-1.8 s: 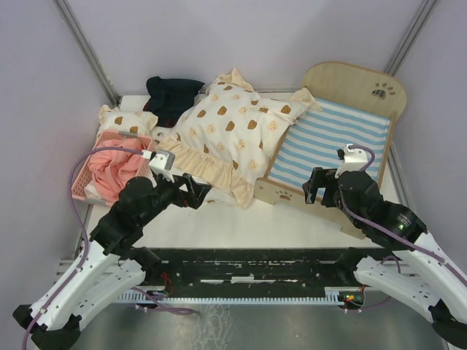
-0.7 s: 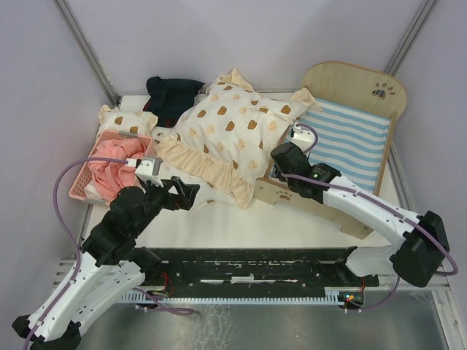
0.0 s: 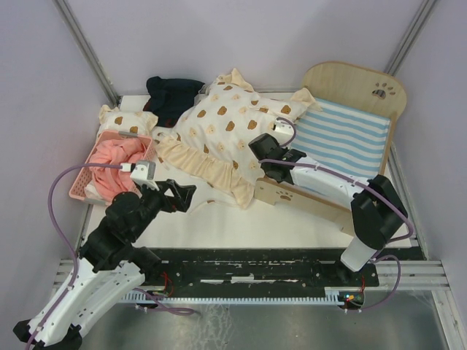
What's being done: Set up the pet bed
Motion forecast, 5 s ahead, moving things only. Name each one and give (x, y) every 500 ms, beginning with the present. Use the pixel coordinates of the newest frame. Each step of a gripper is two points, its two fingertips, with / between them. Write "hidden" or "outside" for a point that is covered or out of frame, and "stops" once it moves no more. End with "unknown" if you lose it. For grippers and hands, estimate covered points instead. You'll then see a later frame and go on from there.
cream bear-print ruffled cushion: (232, 135) (230, 136) (227, 137) (225, 138) (225, 140) (232, 138) (241, 136) (265, 128) (361, 130) (340, 174) (344, 194)
pink plastic basket: (112, 168) (112, 168) (112, 168) (112, 168) (112, 168) (115, 170) (119, 174) (122, 178) stops
pink cloth: (116, 167) (116, 167) (116, 167) (116, 167) (116, 167) (119, 169) (122, 172) (125, 175) stops
robot's left gripper: (172, 182)/(195, 185) (170, 182)/(193, 184) (168, 181)/(190, 183) (166, 181)/(189, 184) (166, 182)/(189, 185) (165, 182)/(188, 185) (166, 182)/(188, 185) (173, 183)/(195, 185) (204, 171)/(221, 172) (233, 171)/(246, 172) (233, 172)/(247, 173)
robot's right gripper: (272, 161)/(275, 162) (274, 174)/(277, 174) (268, 180)/(284, 176) (247, 148)/(269, 134) (229, 146)/(245, 129) (241, 140)/(241, 140) (265, 111)/(265, 111) (311, 92)/(311, 92) (388, 85)/(388, 85) (343, 151)/(347, 150) (310, 161)/(336, 148)

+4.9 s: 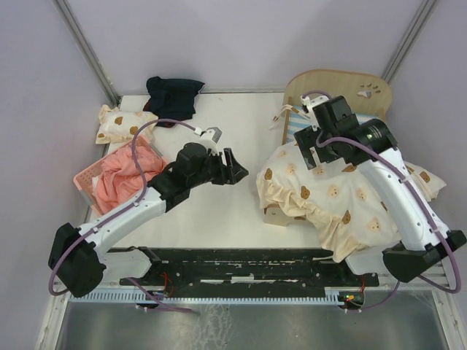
cream bear-print ruffled cushion: (344, 194) (344, 194) (352, 175) (354, 157) (356, 139) (346, 149) (342, 149) (345, 147) (352, 145) (359, 143) (347, 147)
wooden pet bed with blue striped base: (334, 155) (334, 155) (334, 155) (334, 155) (334, 155) (323, 157) (314, 157) (308, 156) (292, 153) (276, 149) (269, 146)
robot's left gripper: (234, 171)/(247, 172) (229, 174)/(242, 176) (238, 166)/(250, 166) (271, 154)/(281, 153) (280, 159)/(286, 159) (259, 159)/(264, 158) (220, 160)/(220, 160) (253, 148)/(268, 148) (258, 157)/(262, 157) (236, 160)/(237, 160) (212, 155)/(221, 153)
robot's right gripper: (311, 160)/(338, 148) (302, 168)/(319, 157) (338, 129)/(338, 129) (380, 99)/(380, 99) (387, 95)/(387, 95) (375, 114)/(375, 114) (377, 110)/(377, 110) (386, 112)/(386, 112) (408, 111)/(408, 111) (410, 100)/(410, 100) (378, 109)/(378, 109)

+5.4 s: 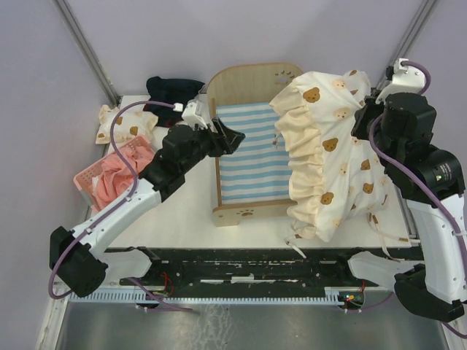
cream bear-print ruffled cushion: (333, 152) (325, 151) (321, 152) (316, 152) (300, 150) (284, 145) (273, 142) (266, 140) stops
robot's left gripper: (229, 137)/(244, 136) (268, 173)/(279, 177) (285, 187)/(295, 192) (289, 180)/(289, 180) (237, 146)/(237, 146) (214, 140)/(214, 140) (199, 138)/(199, 138) (187, 139)/(198, 134) (202, 169)/(214, 167) (184, 171)/(199, 170) (184, 174)/(197, 174)
robot's right gripper: (360, 112)/(360, 112) (350, 106)/(350, 106) (343, 105)/(343, 105) (340, 105)/(340, 105) (307, 96)/(307, 96) (277, 89)/(277, 89) (254, 87)/(254, 87) (262, 97)/(280, 101) (275, 164)/(292, 161) (239, 201)/(251, 194) (236, 199)/(245, 194)

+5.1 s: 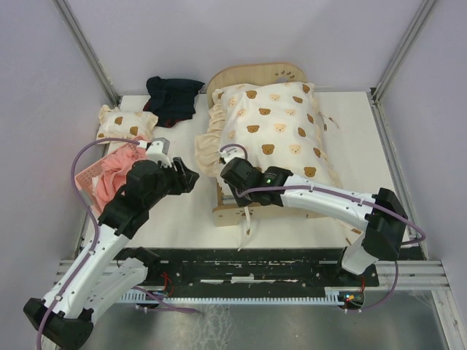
cream bear-print ruffled cushion: (267, 139) (266, 137) (267, 136) (268, 136) (268, 136) (268, 136) (268, 136) (268, 137) (276, 137) (287, 137) (287, 137)
wooden pet bed with blue striped base: (267, 144) (267, 144) (267, 144) (267, 144) (267, 144) (267, 144) (267, 144) (268, 144) (275, 145) (287, 143) (287, 143)
robot's left gripper: (186, 175)/(198, 175) (201, 178)/(211, 180) (210, 177)/(219, 182) (220, 184)/(230, 189) (233, 184)/(239, 188) (230, 183)/(230, 183) (225, 185)/(230, 187) (207, 196)/(212, 196) (230, 211)/(232, 211) (249, 208)/(254, 209) (233, 214)/(241, 219)
robot's right gripper: (239, 197)/(242, 196) (239, 175)/(239, 175) (235, 165)/(235, 165) (242, 159)/(242, 159) (247, 160)/(247, 160) (250, 162)/(250, 162) (256, 168)/(256, 168) (264, 180)/(264, 180) (274, 184)/(274, 184) (293, 184)/(293, 184) (291, 184)/(291, 184)

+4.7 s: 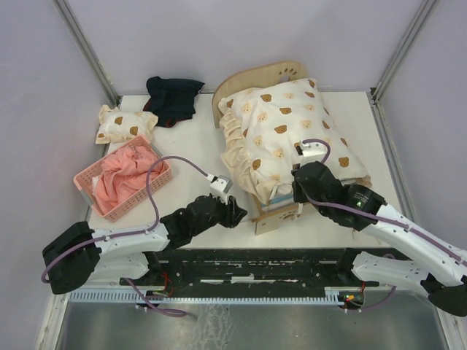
robot's left gripper: (239, 208)/(246, 211) (232, 217)/(240, 222) (237, 224)/(237, 224) (228, 223)/(228, 223) (225, 225)/(225, 225) (227, 226)/(227, 226) (229, 228)/(229, 228) (232, 226)/(232, 226) (235, 217)/(235, 217) (236, 214)/(236, 214) (241, 211)/(241, 211)
robot's right gripper: (294, 183)/(294, 183) (290, 185)/(290, 185) (290, 186)/(290, 186) (266, 181)/(266, 181) (240, 171)/(240, 171) (243, 168)/(243, 168) (247, 164)/(247, 164) (246, 174)/(253, 178) (293, 186)/(305, 196) (313, 194)/(323, 203) (330, 193)/(332, 194)

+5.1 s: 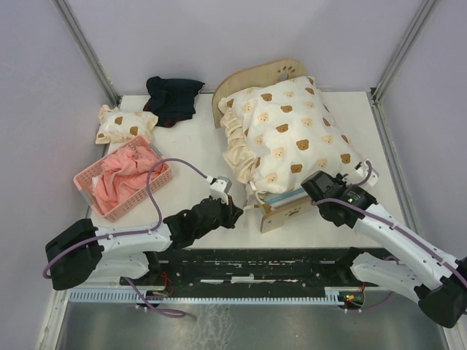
robot's left gripper: (242, 210)/(242, 210) (247, 201)/(247, 201) (251, 191)/(251, 191) (250, 190)/(250, 190) (248, 189)/(248, 189) (248, 189)/(248, 189) (247, 189)/(247, 189) (247, 190)/(247, 190) (242, 201)/(242, 201) (243, 204)/(243, 204) (237, 208)/(237, 208)
robot's right gripper: (333, 192)/(333, 192) (350, 177)/(350, 177) (326, 168)/(335, 168) (287, 189)/(292, 178) (263, 216)/(257, 207) (260, 211)/(253, 205) (257, 206)/(257, 206) (254, 206)/(254, 206) (264, 208)/(264, 208) (274, 204)/(274, 204) (270, 210)/(270, 210)

